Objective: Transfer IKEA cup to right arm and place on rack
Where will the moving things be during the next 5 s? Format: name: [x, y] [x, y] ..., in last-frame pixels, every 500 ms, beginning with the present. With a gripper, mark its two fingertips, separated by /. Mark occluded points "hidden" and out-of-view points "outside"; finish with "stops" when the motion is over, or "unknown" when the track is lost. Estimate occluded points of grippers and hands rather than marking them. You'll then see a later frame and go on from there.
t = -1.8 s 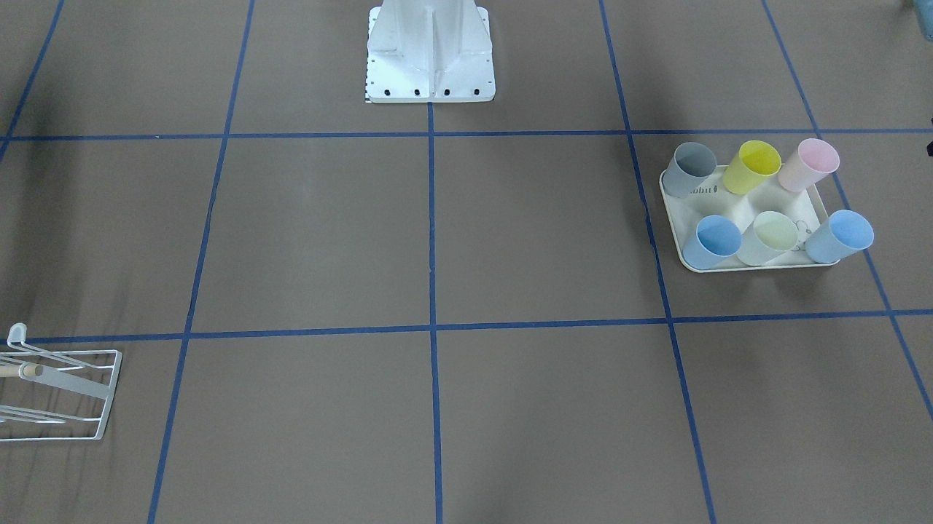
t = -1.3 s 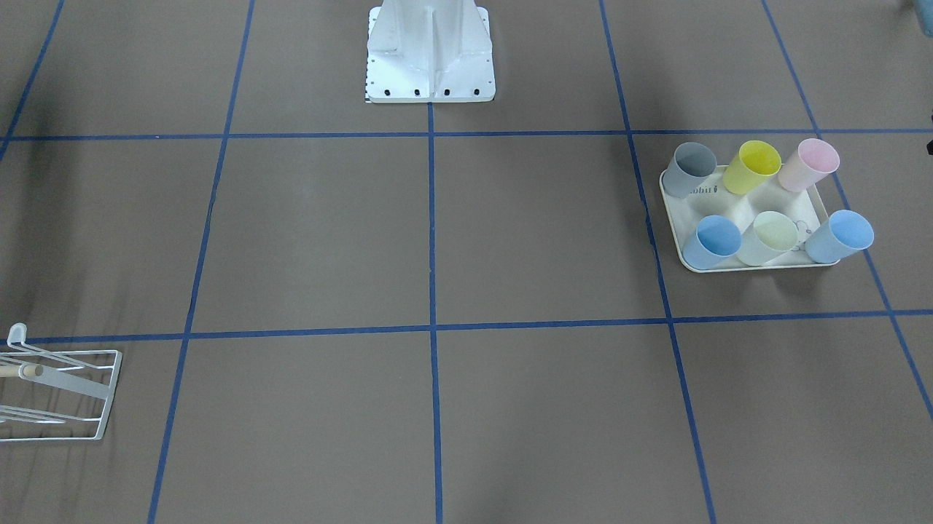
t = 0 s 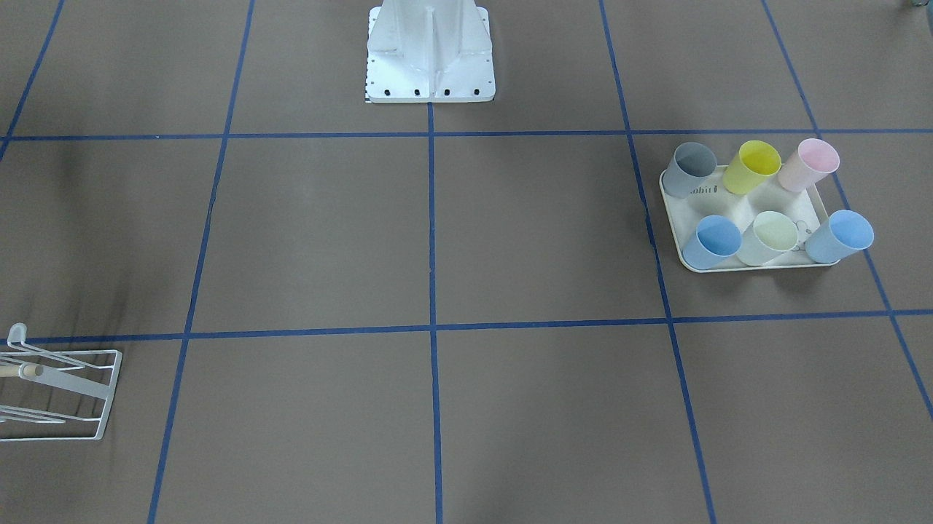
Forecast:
light blue cup: [838, 237] [838, 237] [838, 237] [838, 237] [834, 233] [830, 229] [826, 225] [853, 209] [889, 193] [789, 154] [655, 111]
robot's left gripper: outside outside/[907, 221] [922, 256]/[865, 233] [898, 235]/[851, 216] [877, 236]/[855, 227] [865, 238]/[859, 235] [855, 233]/[854, 233] [907, 242]/[906, 241] outside [842, 129]/[841, 128] [646, 90]/[645, 89]
robot's right gripper: outside [52, 157]/outside [101, 153]/[32, 172] [103, 153]/[35, 172] [103, 153]/[35, 172] [102, 153]/[35, 172] [104, 154]/[36, 173] [130, 168]/[61, 194] [174, 191]/[109, 229] [237, 173]/[182, 220] [297, 152]/[250, 203]

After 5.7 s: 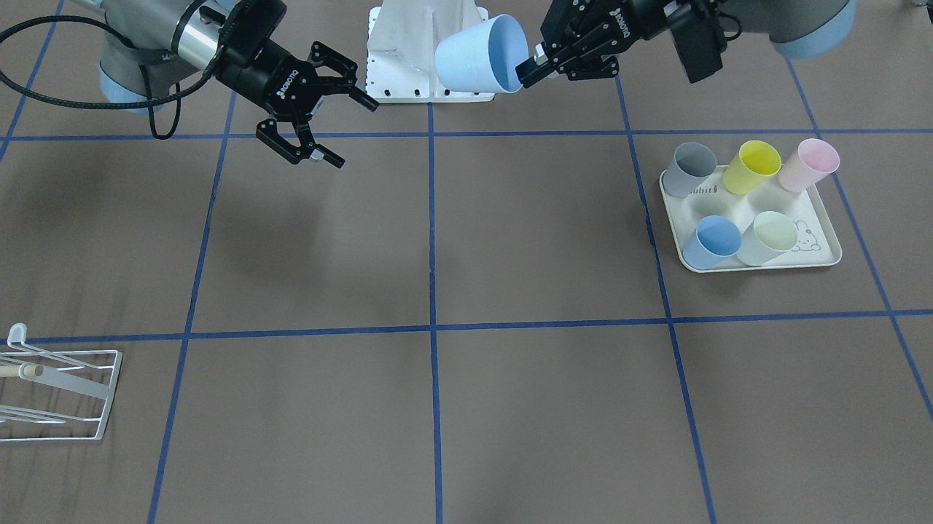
light blue cup: [481, 55] [451, 68] [421, 80] [416, 82] [411, 84] [411, 88] [413, 91] [414, 94] [412, 95] [411, 95] [362, 119]
robot's left gripper: [520, 80]/[519, 78] [481, 90]/[480, 89] [458, 104]/[457, 102] [455, 110]/[454, 109] [446, 105]/[445, 104] [446, 108]/[445, 107] [447, 112]/[446, 111] [447, 114]/[446, 113] [448, 114]/[447, 113] [449, 110]/[442, 102] [489, 114]/[458, 73]
robot's right gripper: [377, 108]/[346, 160] [404, 84]/[379, 136] [411, 78]/[387, 130] [411, 77]/[387, 129] [411, 77]/[387, 128] [413, 75]/[389, 127] [414, 78]/[392, 125] [414, 79]/[393, 125] [414, 84]/[397, 122] [413, 85]/[396, 122] [408, 89]/[390, 126]

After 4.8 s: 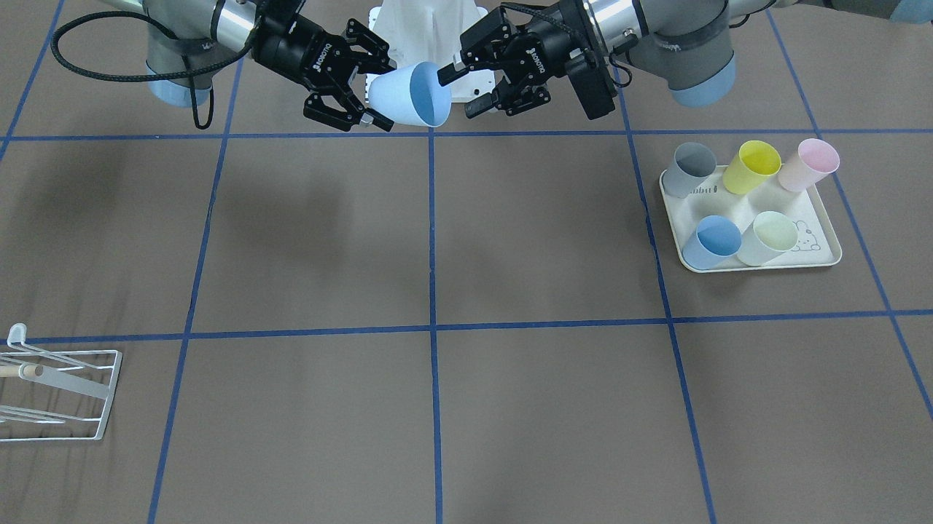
light blue cup: [410, 95] [287, 156] [165, 218] [42, 280] hidden hidden hidden hidden hidden hidden hidden
robot's left gripper: [465, 111]/[442, 81] [548, 132]/[515, 87] [618, 160]/[584, 117] [680, 182]/[642, 141] [689, 182]/[650, 142] stops
robot's right gripper: [411, 85]/[394, 123] [380, 118]/[359, 154] [240, 202]/[204, 237] [60, 256]/[11, 292] outside outside outside outside outside outside outside

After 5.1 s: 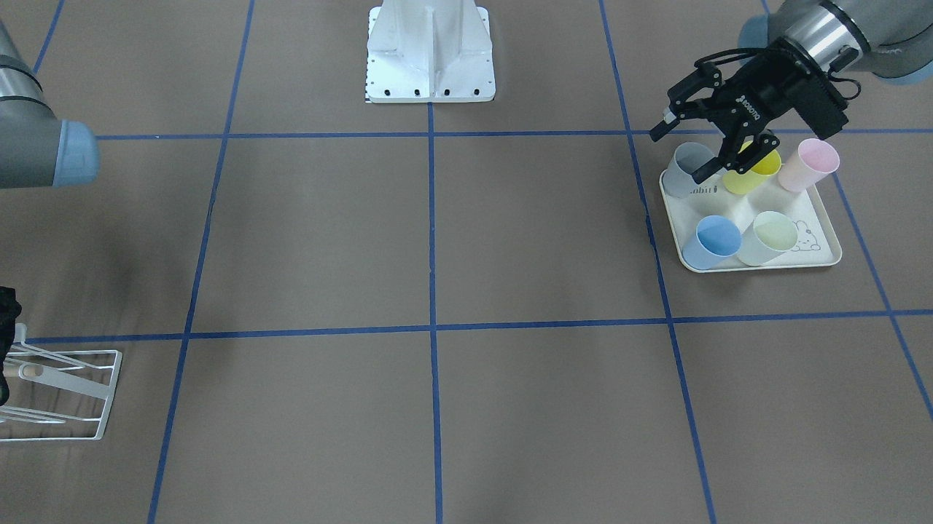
pale greenish-white cup: [767, 239] [767, 239] [767, 239] [767, 239] [767, 239] [767, 239] [767, 239] [780, 237] [797, 235] [749, 197] [641, 127]
robot's left gripper: [692, 178]/[653, 139] [693, 178]/[654, 139] [735, 188]/[692, 149] [828, 210]/[773, 183] [862, 238]/[804, 220] [835, 251]/[781, 236] [820, 255]/[779, 242] [796, 251]/[792, 250] [810, 243]/[809, 243] [840, 222]/[839, 221] [751, 148]/[750, 148]
robot's right gripper: outside outside outside [28, 314]/outside [161, 253]/[94, 294] [197, 233]/[134, 272] [198, 232]/[135, 271] [198, 232]/[135, 271] [203, 231]/[140, 271] [225, 228]/[164, 269] [300, 195]/[248, 239]

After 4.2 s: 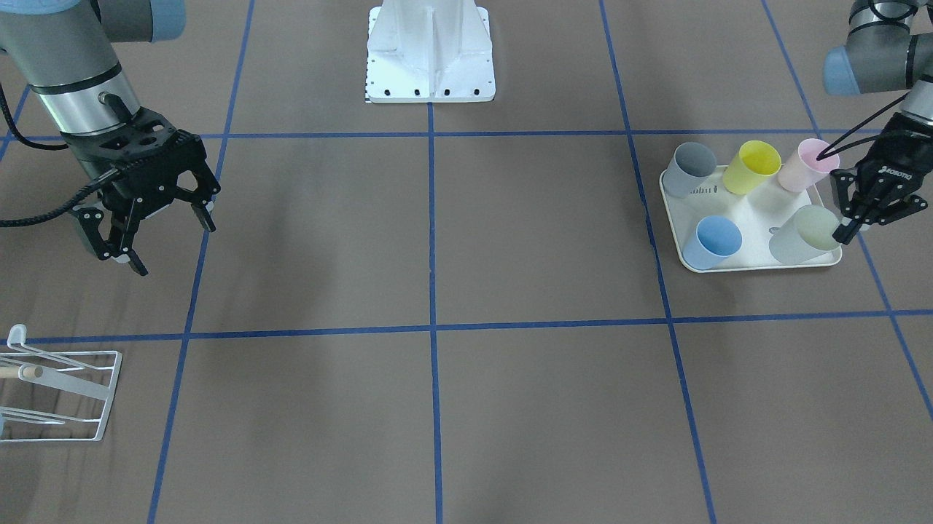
pale greenish-white cup: [805, 234] [698, 164] [590, 94] [500, 60] [450, 68] [438, 72] [434, 87] [434, 90] [433, 90] [419, 102] [405, 115]
robot's left gripper: [838, 241]/[837, 241] [812, 188]/[811, 188] [664, 108]/[663, 108] [515, 75]/[514, 74] [488, 87]/[487, 86] [475, 90]/[474, 90] [470, 104]/[470, 103] [468, 110]/[467, 110] [467, 108]/[466, 108] [477, 109]/[460, 96] [538, 129]/[500, 95]
robot's right gripper: [208, 231]/[146, 270] [258, 216]/[200, 257] [338, 174]/[292, 218] [403, 127]/[367, 172] [427, 89]/[398, 135] [434, 77]/[406, 125] [435, 74]/[407, 122] [436, 73]/[409, 120] [437, 82]/[416, 116] [434, 84]/[414, 118] [424, 93]/[403, 127]

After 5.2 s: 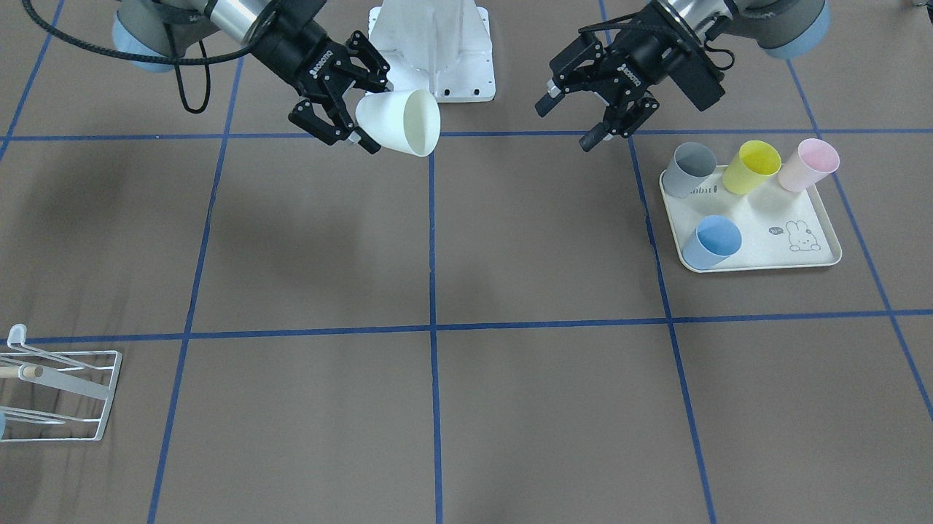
pale greenish-white cup: [398, 121] [268, 200] hidden hidden hidden hidden hidden [0, 415] [15, 414] [23, 415] [23, 417]
robot's left gripper: [583, 147]/[542, 114] [651, 171]/[605, 137] [669, 171]/[621, 138] [667, 172]/[620, 138] [667, 171]/[620, 137] [666, 171]/[619, 137] [666, 171]/[619, 137] [665, 171]/[619, 137] [665, 169]/[618, 135] [665, 169]/[618, 135] [678, 172]/[631, 140]
robot's right gripper: [400, 113]/[377, 148] [282, 180]/[251, 217] [132, 252]/[91, 290] outside outside outside outside outside outside outside outside

